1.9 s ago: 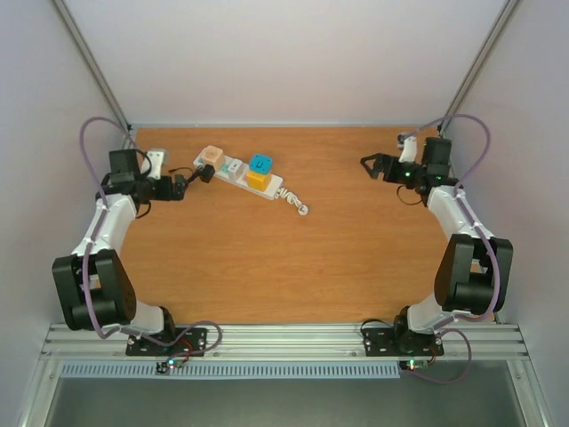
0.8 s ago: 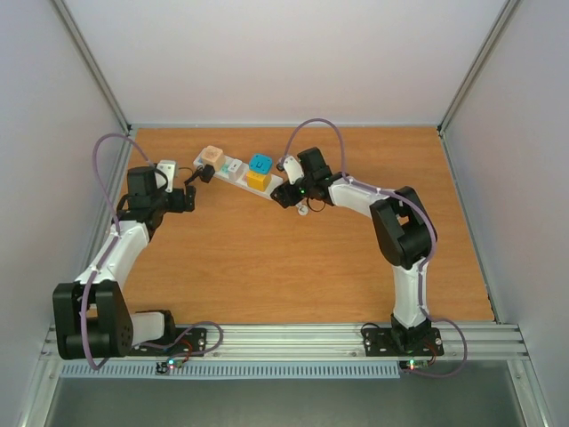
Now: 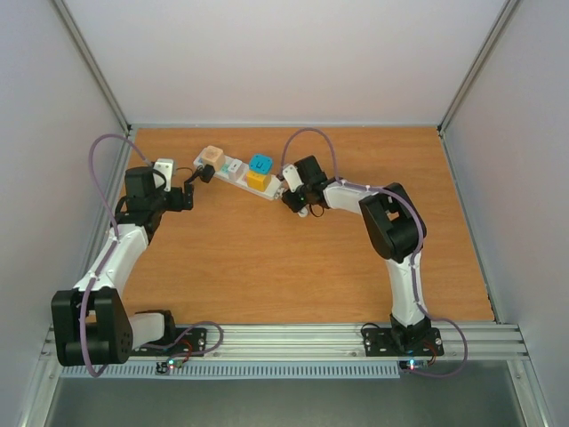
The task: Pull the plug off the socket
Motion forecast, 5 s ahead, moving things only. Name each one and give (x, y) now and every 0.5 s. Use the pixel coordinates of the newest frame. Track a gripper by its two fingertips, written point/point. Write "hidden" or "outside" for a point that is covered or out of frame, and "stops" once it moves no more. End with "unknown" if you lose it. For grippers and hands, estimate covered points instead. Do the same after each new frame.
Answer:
white power strip: (238, 176) (251, 184) (266, 197) (275, 206) (284, 214) (287, 217) (287, 217) (287, 217) (287, 217) (289, 220) (290, 222)
black adapter with cable: (203, 174) (214, 176) (232, 185) (240, 192) (249, 198) (252, 200) (252, 200) (252, 200) (252, 200) (252, 204) (252, 207)
peach cube adapter: (212, 157) (227, 161) (246, 171) (255, 179) (265, 186) (268, 189) (268, 189) (268, 189) (268, 189) (268, 192) (269, 195)
blue plug adapter: (260, 164) (272, 175) (289, 192) (297, 203) (305, 214) (308, 217) (308, 217) (308, 217) (308, 217) (309, 220) (310, 223)
robot's left gripper: (162, 183)/(194, 187) (162, 183)/(194, 186) (171, 183)/(202, 191) (188, 183)/(214, 197) (197, 188)/(218, 204) (200, 192)/(220, 208) (201, 193)/(220, 209) (201, 192)/(220, 209) (204, 198)/(222, 214) (220, 202)/(235, 219) (240, 208)/(251, 223)
robot's right gripper: (283, 198)/(287, 191) (293, 212)/(296, 205) (308, 232)/(311, 224) (318, 247)/(320, 240) (325, 263)/(327, 252) (325, 256)/(333, 225) (280, 176)/(296, 153) (257, 186)/(272, 168) (257, 188)/(268, 174) (257, 192)/(268, 178) (256, 199)/(267, 185)

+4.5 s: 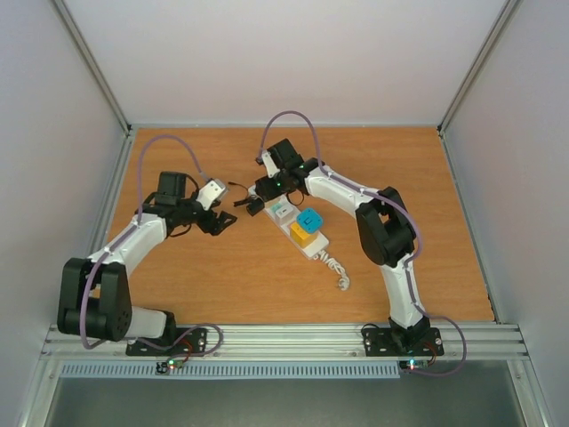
black adapter with cable: (252, 205) (252, 208) (252, 211) (252, 212) (252, 213) (252, 213) (249, 214) (244, 218) (239, 221) (219, 203) (179, 186)
robot's left gripper: (222, 202)/(237, 219) (240, 208)/(252, 222) (242, 210)/(253, 222) (247, 215)/(255, 225) (249, 216)/(253, 221) (248, 216)/(252, 222) (245, 217)/(250, 223) (242, 221)/(247, 227) (238, 230)/(242, 236) (215, 203)/(221, 208) (173, 177)/(181, 180)
robot's right gripper: (257, 193)/(268, 179) (256, 200)/(267, 185) (257, 206)/(268, 191) stops

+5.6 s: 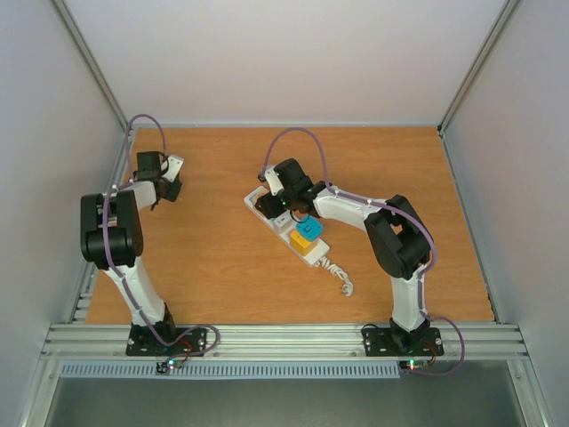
peach cube adapter: (266, 203) (264, 206) (261, 209) (260, 211) stops
robot's left gripper: (168, 181)/(176, 185) (175, 182)/(187, 187) (173, 177)/(196, 187) (184, 181)/(207, 193) (198, 185)/(221, 200) (216, 188)/(235, 203) (234, 195)/(251, 209) (243, 202)/(261, 217) (249, 205)/(267, 220) (252, 205)/(265, 217) (248, 208)/(261, 219)
robot's right gripper: (259, 207)/(269, 192) (258, 209)/(268, 193) (257, 212)/(265, 195) (254, 221)/(263, 202) (257, 227)/(267, 204) (271, 233)/(279, 212) (276, 232)/(281, 216) stops

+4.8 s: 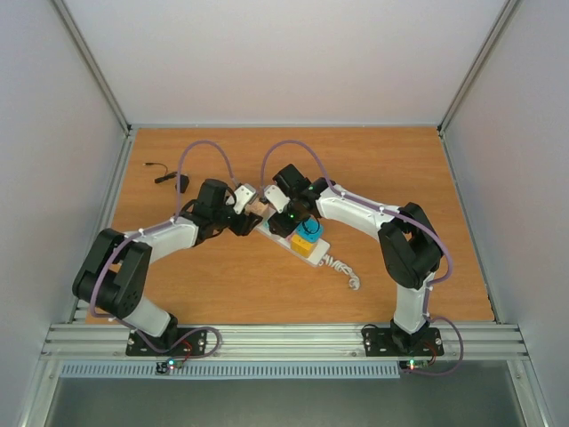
peach cube adapter: (257, 210) (256, 210) (255, 210) (253, 206) (252, 204) (241, 188) (226, 169) (220, 165) (218, 165) (215, 166) (205, 167)
robot's left gripper: (249, 207)/(262, 218) (248, 207)/(261, 218) (246, 208)/(260, 220) (248, 202)/(261, 214) (247, 200)/(260, 212) (237, 189)/(252, 199) (213, 165)/(228, 169) (209, 167)/(222, 165) (210, 166)/(223, 163) (201, 165)/(220, 161) (193, 164)/(213, 160)

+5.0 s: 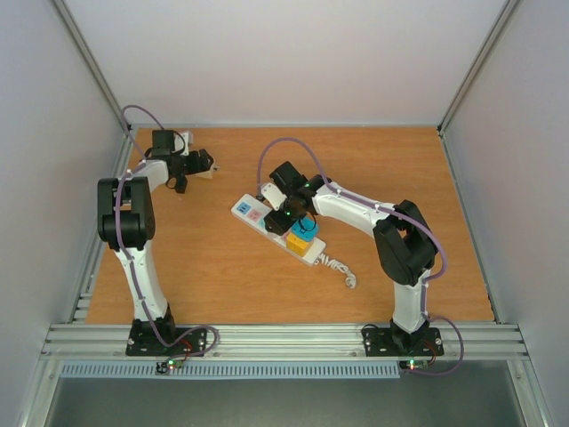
white power strip: (278, 230) (276, 228) (276, 228) (276, 228) (276, 228) (276, 228) (276, 228) (276, 228) (274, 222) (269, 211) (267, 207)
blue plug adapter: (305, 229) (301, 227) (301, 227) (301, 227) (301, 227) (301, 227) (301, 227) (299, 228) (295, 225) (286, 213) (283, 209)
robot's left gripper: (193, 164)/(213, 160) (188, 154)/(212, 154) (193, 165)/(217, 171) (224, 183)/(242, 199) (249, 192)/(261, 211) (248, 205)/(258, 217) (247, 208)/(256, 217) (248, 200)/(260, 214) (243, 198)/(260, 214) (244, 206)/(261, 225) (261, 202)/(275, 223)
robot's right gripper: (268, 229)/(273, 214) (261, 229)/(268, 210) (250, 214)/(260, 191) (292, 218)/(306, 194) (304, 230)/(315, 214) (300, 227)/(307, 217) (296, 227)/(301, 219) (295, 230)/(298, 224) (290, 230)/(292, 226) (278, 213)/(281, 209) (277, 211)/(280, 207)

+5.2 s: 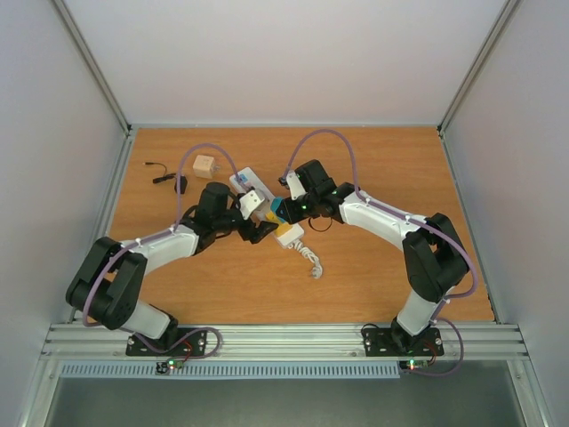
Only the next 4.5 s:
white power strip: (267, 207) (269, 208) (279, 208) stops
blue plug adapter: (283, 209) (286, 210) (296, 211) (296, 211) (296, 211) (295, 207) (294, 203) (307, 192) (304, 190) (295, 205)
robot's left gripper: (265, 204)/(278, 226) (268, 213)/(282, 236) (279, 217)/(293, 241) (279, 214)/(293, 235) (283, 215)/(295, 233) (284, 217)/(295, 234) (284, 216)/(295, 232) (282, 209)/(297, 231) (285, 201)/(298, 227) (282, 216)/(283, 239)
robot's right gripper: (277, 211)/(280, 207) (282, 211)/(285, 208) (290, 213)/(293, 210) (290, 214)/(293, 210) (290, 214)/(293, 211) (291, 214)/(294, 210) (288, 205)/(292, 201) (302, 194)/(305, 192) (300, 192)/(303, 189) (294, 208)/(294, 203)

